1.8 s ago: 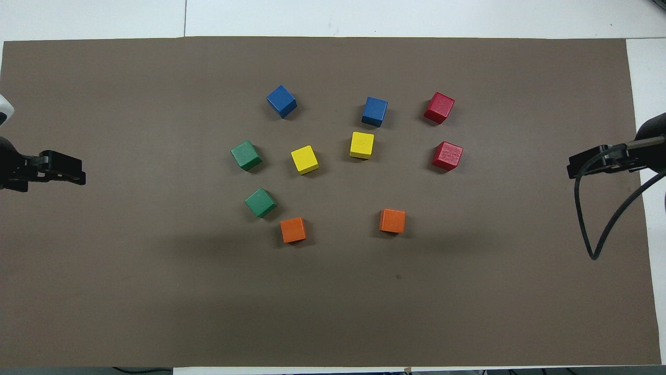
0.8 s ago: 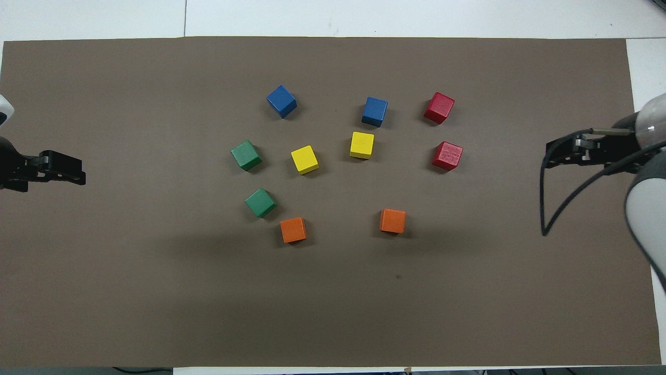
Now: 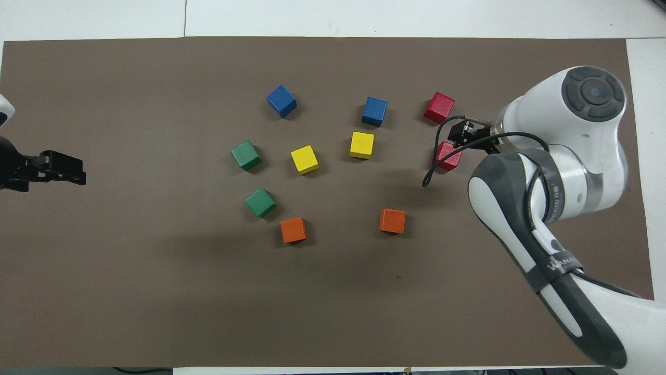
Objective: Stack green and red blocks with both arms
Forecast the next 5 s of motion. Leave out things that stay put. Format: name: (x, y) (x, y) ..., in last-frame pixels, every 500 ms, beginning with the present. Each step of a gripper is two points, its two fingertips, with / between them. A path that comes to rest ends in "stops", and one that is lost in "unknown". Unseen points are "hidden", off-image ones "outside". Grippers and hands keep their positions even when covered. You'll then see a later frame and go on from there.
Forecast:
red block: (447, 155) (447, 155) (448, 155) (453, 158) (494, 158) (515, 164) (528, 167) (528, 167) (529, 167) hidden (529, 167)
green block: (260, 202) (260, 202) (260, 202) (260, 202) (258, 202) (191, 181) (130, 167) stops
robot's left gripper: (83, 178)/(28, 184) (180, 168)/(131, 183) (252, 174)/(217, 194) (268, 180)/(237, 201) (276, 185)/(249, 202) (247, 186)/(227, 194) (141, 157)/(118, 158) (138, 158)/(116, 158) (142, 160)/(121, 161) (145, 151)/(108, 152) (202, 101)/(165, 119)
robot's right gripper: (485, 157)/(448, 141) (470, 156)/(436, 142) (464, 159)/(432, 145) (456, 160)/(437, 153) (501, 160)/(480, 157) (538, 169)/(517, 168) (536, 167)/(515, 166) (545, 161)/(509, 160) (563, 139)/(521, 140) (541, 130)/(497, 127) (490, 126)/(451, 115)

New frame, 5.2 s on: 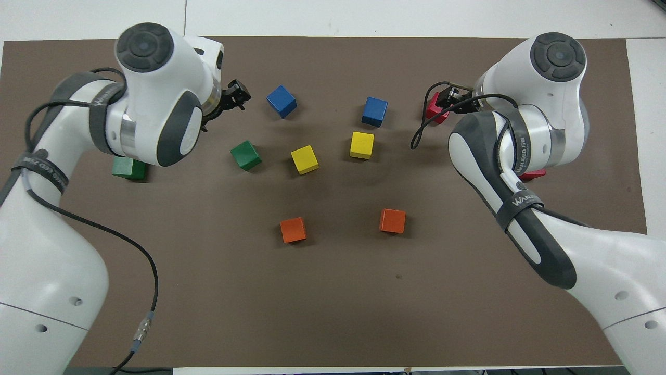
red block: (439, 107) (439, 107) (439, 107) (439, 107) (441, 107) (447, 105) (499, 134) (549, 161) stops
green block: (246, 155) (246, 155) (246, 156) (212, 155) (151, 153) (121, 155) (107, 157) stops
robot's left gripper: (238, 105)/(204, 126) (247, 131)/(216, 150) (261, 145)/(232, 163) (236, 151)/(217, 160) (142, 148)/(120, 150) (130, 153)/(108, 151) (121, 156)/(99, 153) (125, 159)/(104, 156) (126, 159)/(105, 157) (128, 156)/(92, 151) (92, 143)/(48, 138)
robot's right gripper: (482, 123)/(446, 109) (472, 123)/(438, 109) (461, 117)/(428, 103) (456, 110)/(424, 96) (449, 106)/(431, 98) (451, 109)/(432, 103) (509, 125)/(486, 125) (557, 154)/(534, 156) (551, 159)/(529, 160) (552, 159)/(530, 159) (558, 160)/(535, 160)

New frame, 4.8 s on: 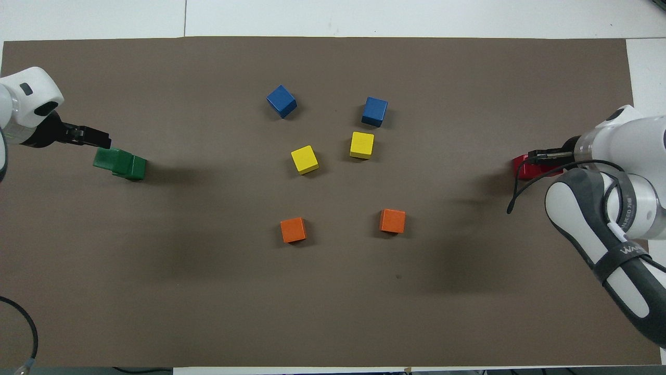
robot's left gripper: (107, 143)/(66, 138) (71, 150)/(22, 146) (74, 159)/(24, 159) (76, 178)/(25, 179) (79, 168)/(27, 170) (81, 166)/(29, 168) (81, 168)/(29, 170) (80, 167)/(26, 169) (100, 163)/(46, 164) (96, 161)/(41, 164) (89, 162)/(32, 164)
robot's right gripper: (556, 158)/(533, 158) (557, 160)/(534, 160) (557, 160)/(534, 160) (567, 160)/(528, 159) (586, 145)/(541, 147) (636, 157)/(580, 160) (647, 170)/(589, 174) (642, 174)/(584, 178) (644, 176)/(586, 180) stops

